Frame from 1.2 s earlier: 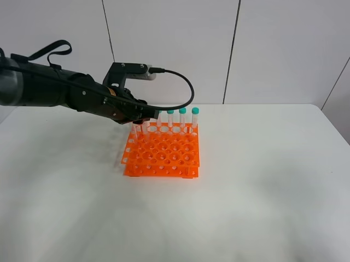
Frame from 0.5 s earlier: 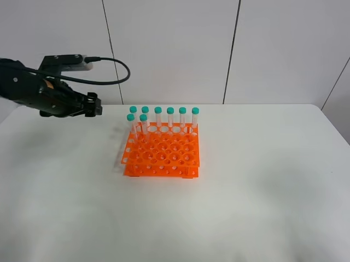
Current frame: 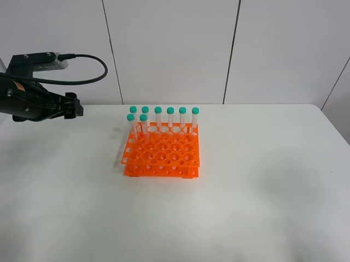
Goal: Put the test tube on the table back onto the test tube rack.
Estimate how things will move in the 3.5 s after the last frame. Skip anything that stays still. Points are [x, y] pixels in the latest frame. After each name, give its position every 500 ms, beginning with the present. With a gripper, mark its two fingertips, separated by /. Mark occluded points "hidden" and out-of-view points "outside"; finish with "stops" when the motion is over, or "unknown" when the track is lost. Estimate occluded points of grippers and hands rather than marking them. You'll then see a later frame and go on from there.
black robot gripper: [74, 115]/[82, 111] [56, 114]/[69, 109] outside outside outside outside outside outside

